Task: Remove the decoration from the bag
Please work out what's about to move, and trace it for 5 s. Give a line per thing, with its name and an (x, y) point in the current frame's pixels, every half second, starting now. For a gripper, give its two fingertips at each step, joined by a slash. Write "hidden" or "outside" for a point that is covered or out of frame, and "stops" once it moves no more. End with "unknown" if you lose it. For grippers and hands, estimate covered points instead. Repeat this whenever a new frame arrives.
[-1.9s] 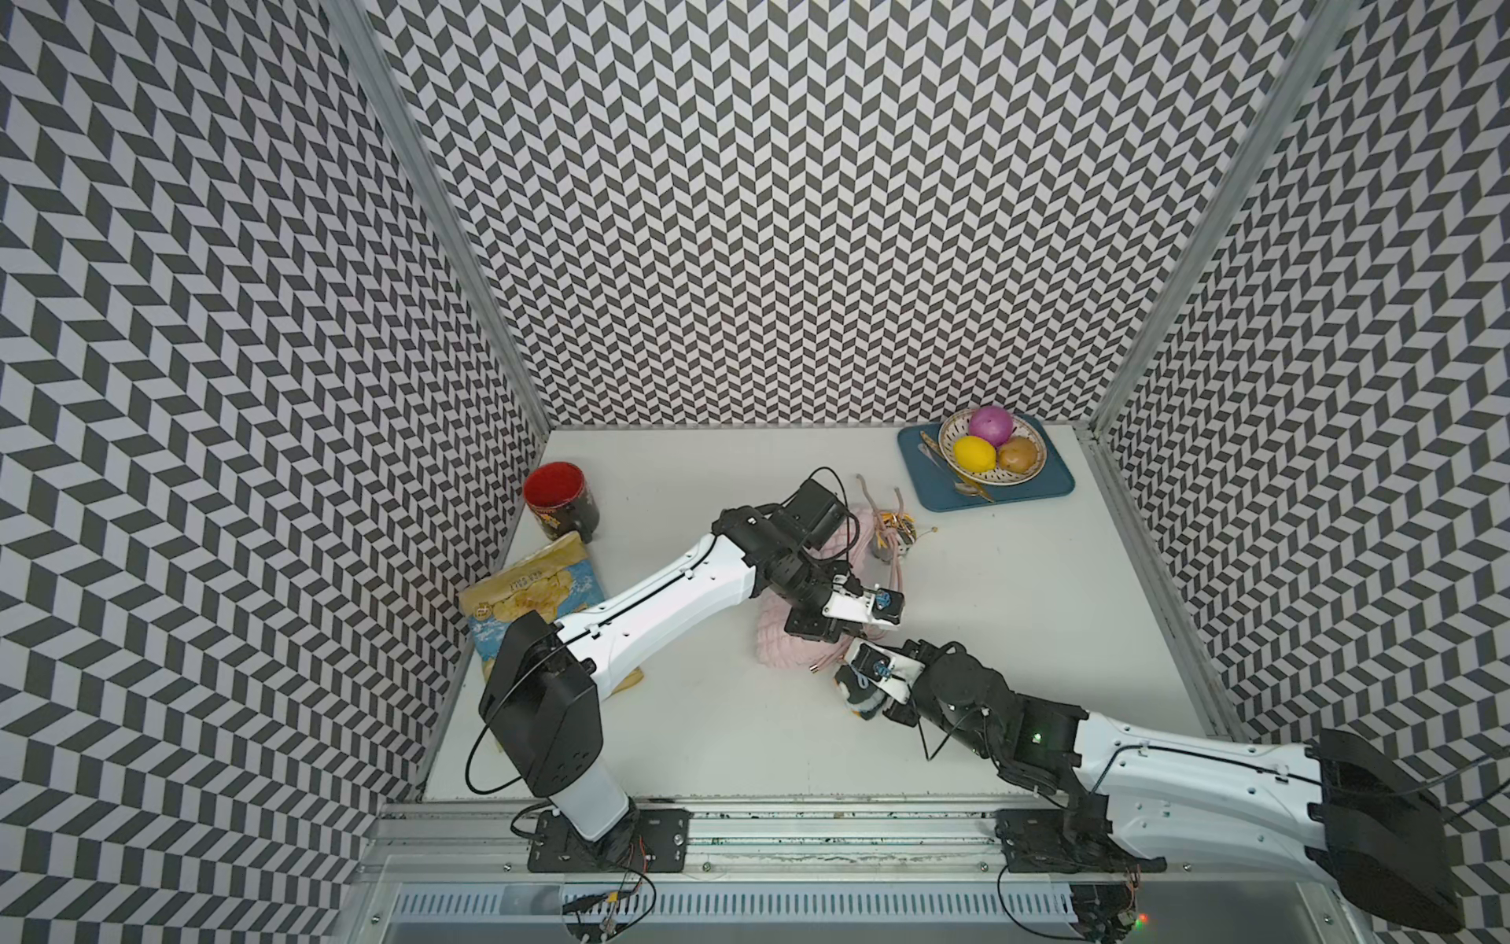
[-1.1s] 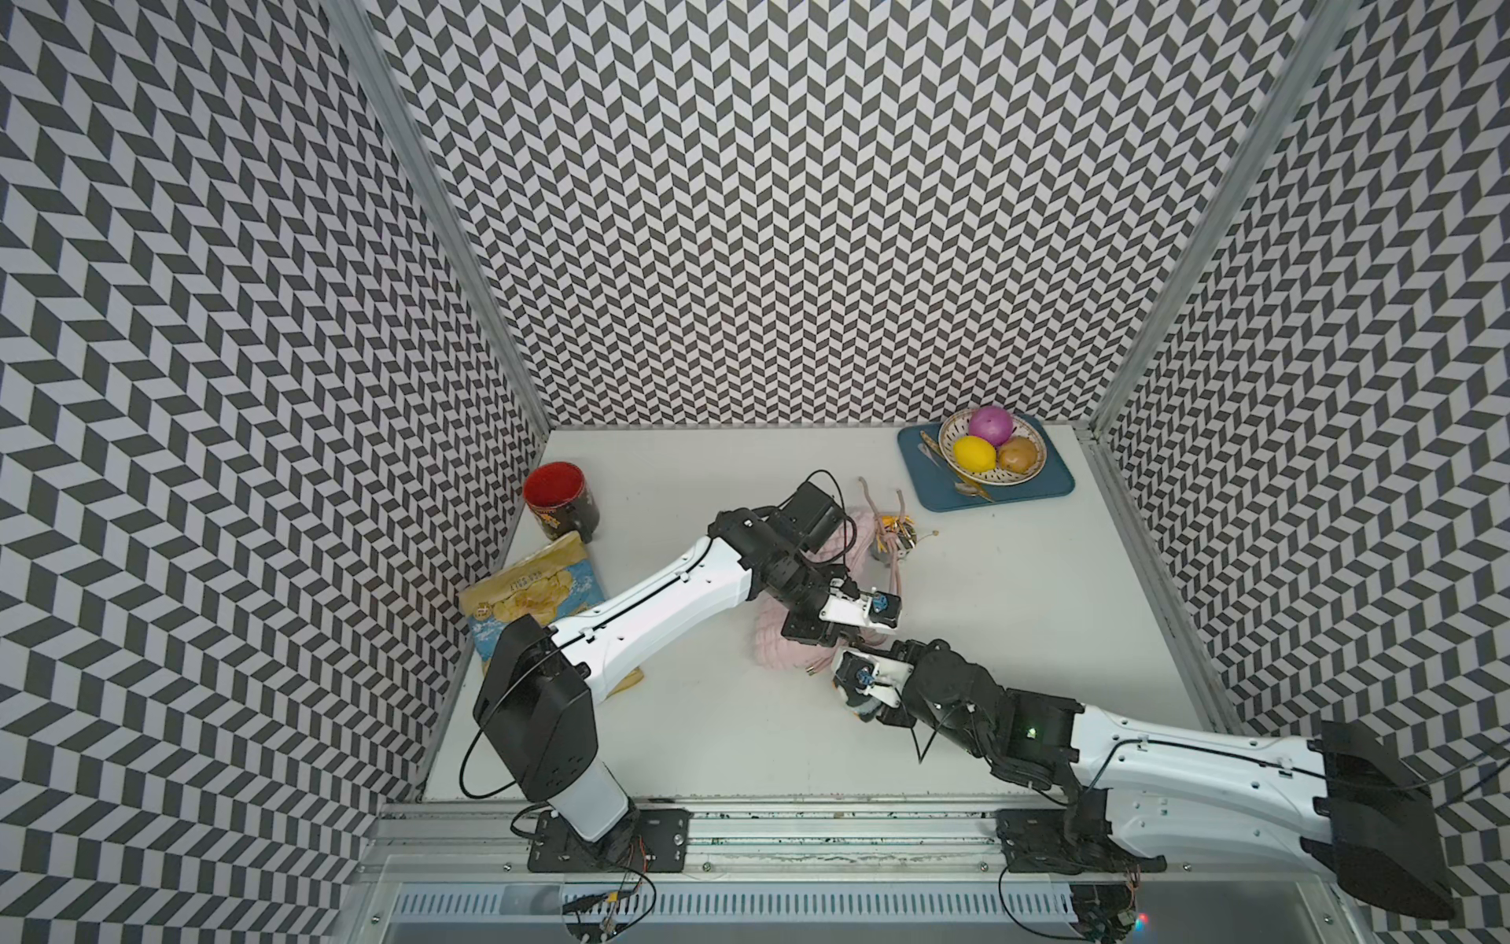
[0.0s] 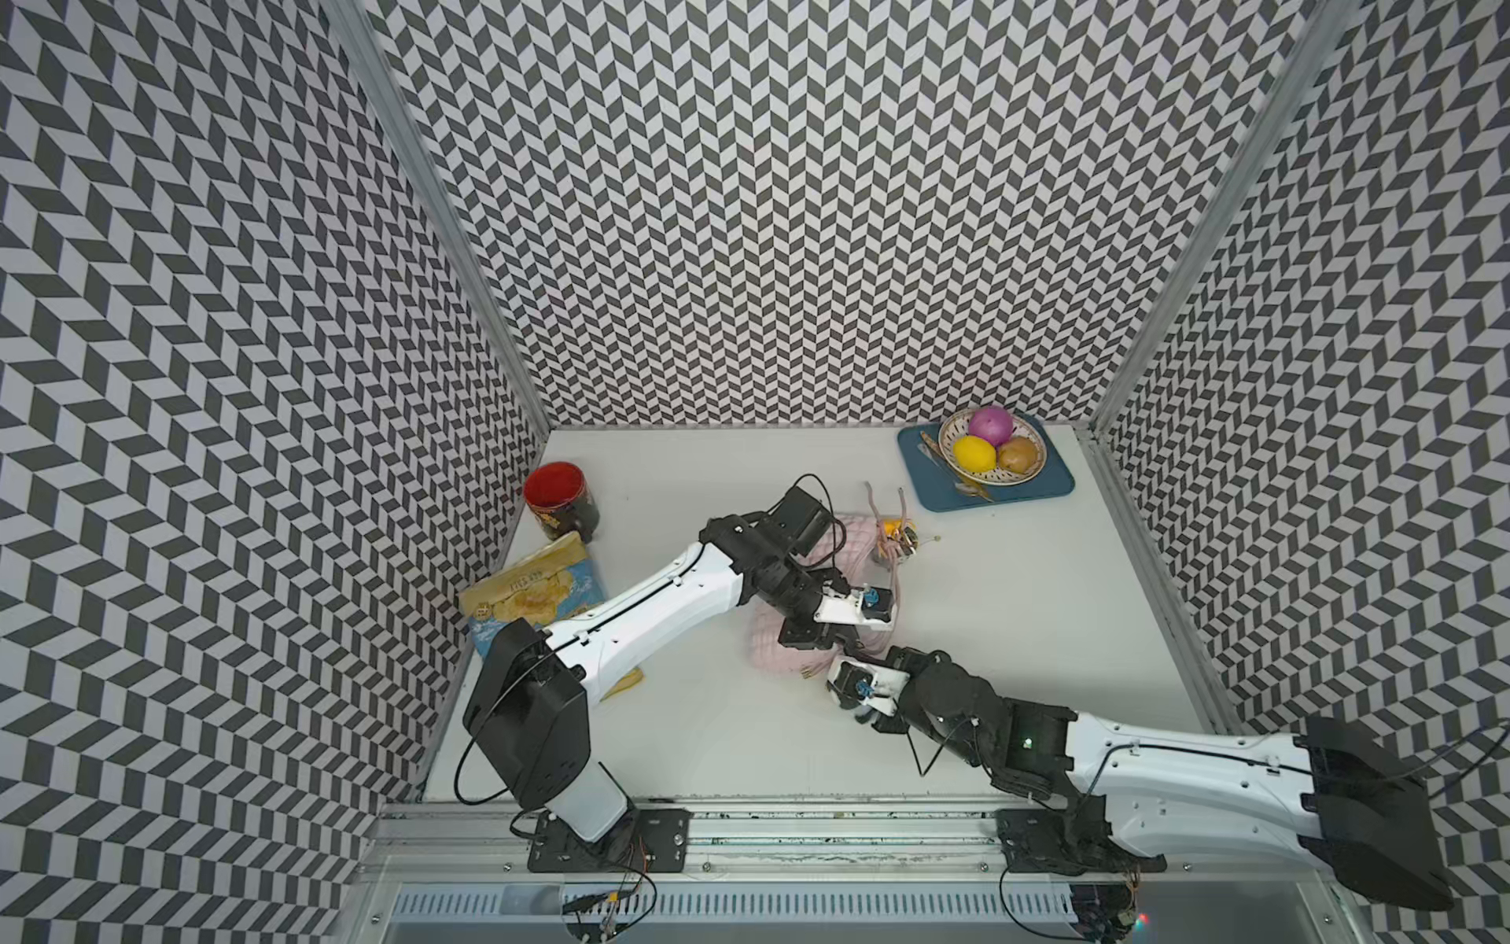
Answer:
pink quilted bag: (814, 595) (816, 590) (819, 585) (819, 585) (819, 585) (819, 585) (821, 581) (806, 553) (787, 546) (778, 553) (770, 548)
robot's left gripper: (856, 642)/(856, 643) (858, 628)/(858, 629) (859, 614)/(859, 615) (857, 612)/(857, 613) (858, 611)/(858, 611) (858, 610)/(858, 611) (861, 609)/(861, 610) (832, 565)/(832, 566) (798, 592)/(798, 592) (774, 615)/(774, 616) (761, 601)/(761, 601)
robot's right gripper: (849, 656)/(850, 654) (857, 646)/(857, 646) (884, 640)/(894, 628) (865, 659)/(884, 630) (852, 649)/(866, 628) (855, 636)/(863, 626) (855, 637)/(855, 637) (873, 642)/(876, 639) (883, 605)/(914, 583) (843, 550)/(874, 526) (828, 544)/(847, 513)

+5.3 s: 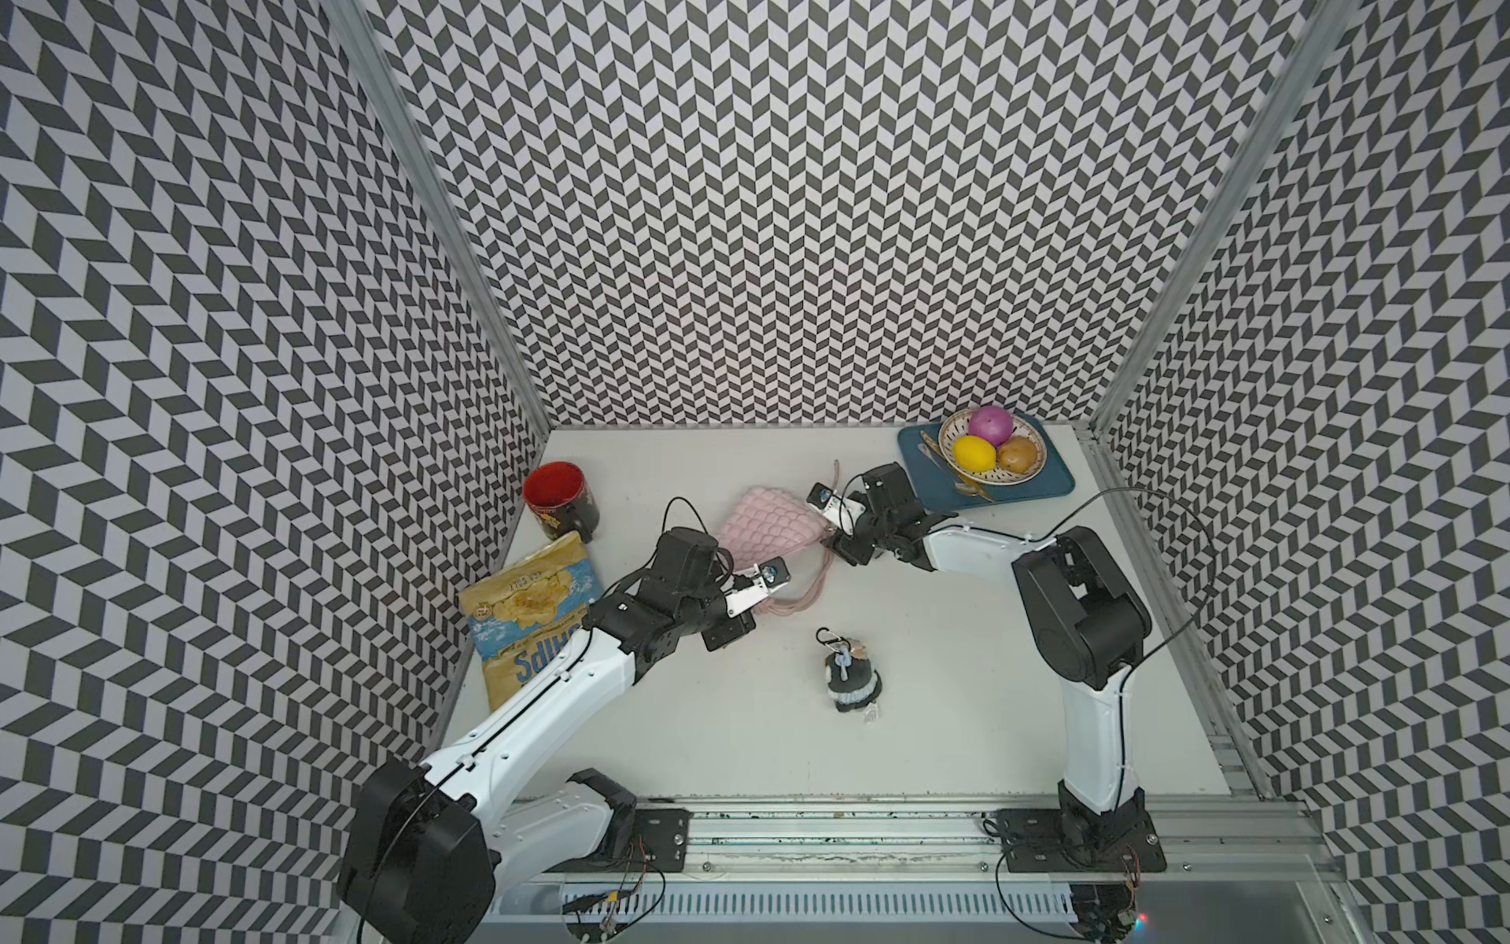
pink quilted bag: (764, 545) (757, 540) (769, 540) (766, 561) (762, 582) (759, 596) stops
grey and yellow plush charm: (868, 538) (868, 543) (878, 552) (868, 567) (858, 581) (851, 593) stops
robot's left gripper: (755, 596)/(755, 597) (747, 589)/(748, 590) (747, 588)/(748, 590) (750, 528)/(767, 554) (796, 525)/(819, 562) (817, 552)/(833, 577) (823, 569)/(829, 579) (829, 574)/(830, 576) (830, 558)/(832, 561) stops
robot's right gripper: (823, 540)/(838, 510) (826, 530)/(826, 529) (847, 549)/(847, 548) (856, 537)/(856, 537) (849, 543)/(849, 543) (846, 546)/(846, 546) (849, 560)/(849, 560) (848, 563)/(854, 557) (863, 602)/(879, 580) (844, 584)/(862, 562) (841, 575)/(857, 556)

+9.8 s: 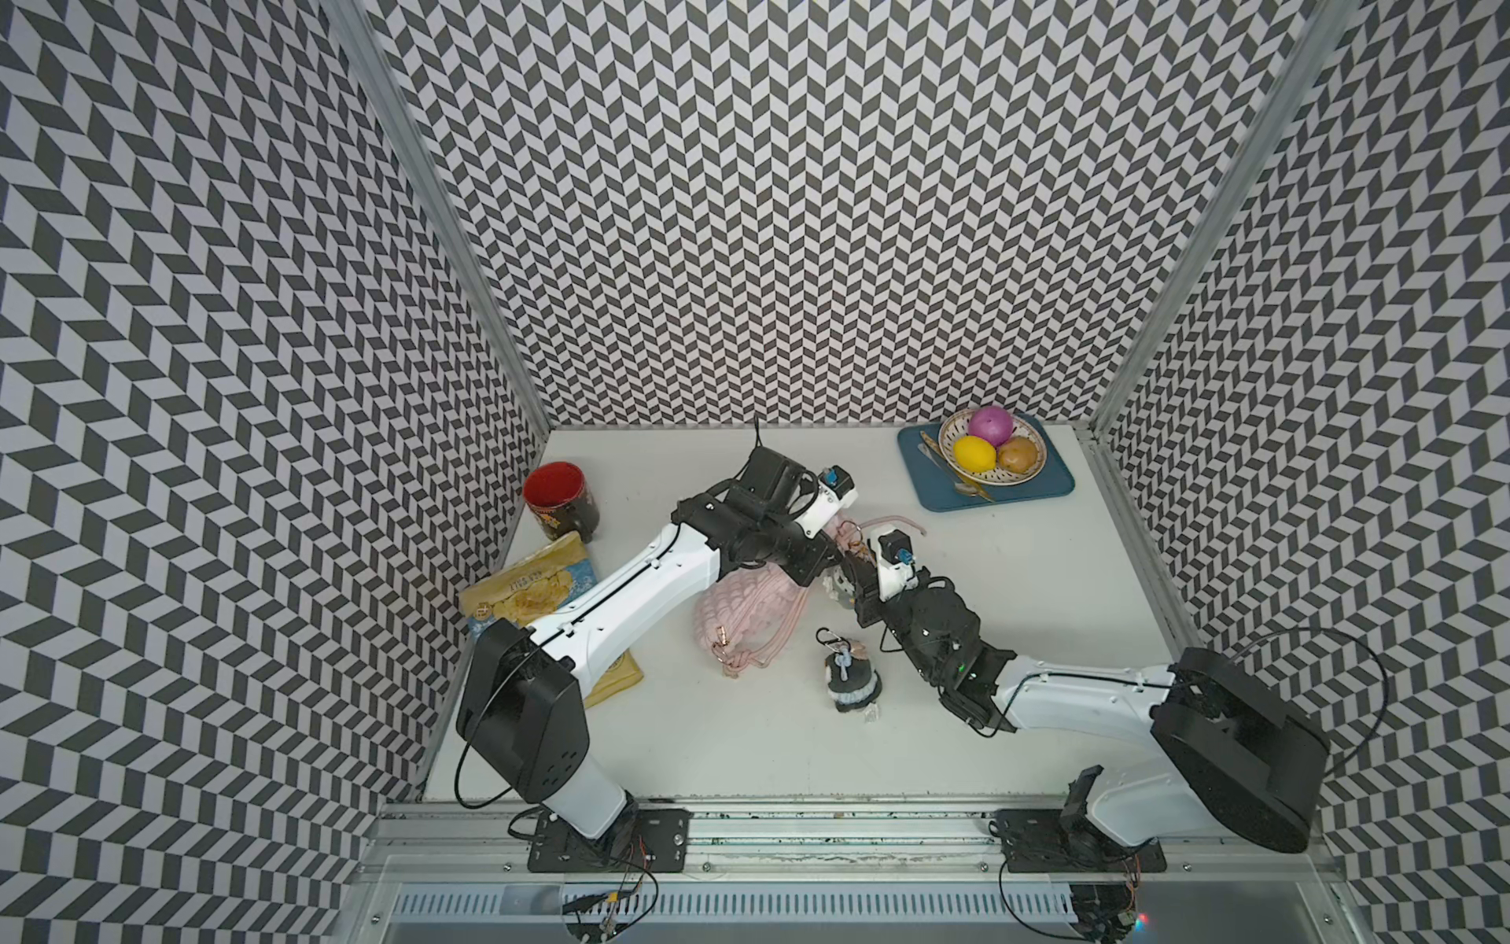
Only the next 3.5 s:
grey and yellow plush charm: (852, 583) (857, 581) (862, 579) (867, 578) (866, 586) (851, 614) (866, 605) (866, 604)
robot's left gripper: (836, 556)/(838, 558) (836, 555)/(838, 557) (836, 556)/(838, 558) (835, 567)/(837, 569) (833, 570)/(835, 573) (830, 566)/(832, 568) (821, 574)/(824, 576) (807, 544)/(840, 567)
robot's right gripper: (849, 550)/(868, 542) (860, 548)/(866, 545) (863, 547)/(870, 544) (864, 545)/(870, 543) (868, 541)/(876, 538) (868, 570)/(884, 561) (904, 586)/(938, 572) (921, 578)/(972, 564)

